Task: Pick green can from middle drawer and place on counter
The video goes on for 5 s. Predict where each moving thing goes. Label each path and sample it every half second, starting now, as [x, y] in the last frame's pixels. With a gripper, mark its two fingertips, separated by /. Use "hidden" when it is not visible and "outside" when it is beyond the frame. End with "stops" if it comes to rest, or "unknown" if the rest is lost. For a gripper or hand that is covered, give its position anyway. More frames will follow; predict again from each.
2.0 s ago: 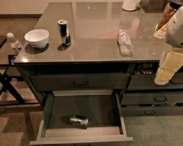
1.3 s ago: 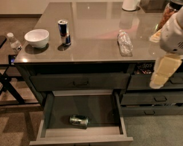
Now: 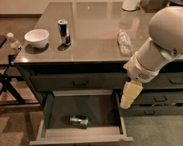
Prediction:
robot gripper with yellow fingers: [124, 107]/[124, 67] [108, 114]/[112, 77] [102, 116]/[108, 81] [99, 120]/[105, 85] [93, 127]/[100, 95] [92, 129]/[100, 98] [89, 130]/[96, 101] [82, 129]/[91, 102] [79, 128]/[88, 103] [77, 131]/[86, 107] [76, 132]/[84, 110]

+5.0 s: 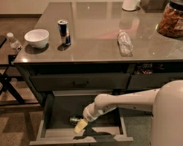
green can: [79, 120] [79, 120] [79, 120] [79, 120] [79, 120] [78, 121] [78, 121] [79, 121] [79, 118] [80, 116] [81, 111]
robot gripper with yellow fingers: [76, 132]/[84, 110] [76, 131]/[83, 110] [75, 131]/[83, 110] [75, 131]/[83, 111] [75, 130]/[82, 112] [75, 128]/[81, 114] [76, 126]/[79, 116] [76, 126]/[80, 116] [76, 123]/[81, 113] [77, 121]/[81, 111] [78, 116]/[83, 106]

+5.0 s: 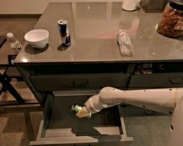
green can: [81, 111] [81, 111] [82, 107] [84, 102] [87, 97] [90, 90] [91, 88] [93, 76] [94, 63] [95, 50] [94, 46]
robot gripper with yellow fingers: [78, 116]/[83, 106] [78, 116]/[83, 105] [79, 112]/[84, 102] [80, 107]/[86, 96] [82, 101]/[88, 91] [85, 95]/[92, 85] [86, 93]/[93, 82] [87, 80]/[94, 70] [87, 68]/[94, 57] [88, 55]/[95, 44] [88, 51]/[95, 40]

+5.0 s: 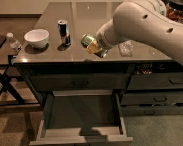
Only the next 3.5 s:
green can: [94, 46] [94, 42] [95, 39] [95, 38] [94, 40] [94, 42] stops
robot gripper with yellow fingers: [88, 51]/[95, 40] [87, 47]/[94, 36] [89, 43]/[95, 33] [89, 43]/[96, 33] [89, 45]/[95, 35] [88, 47]/[94, 37] stops

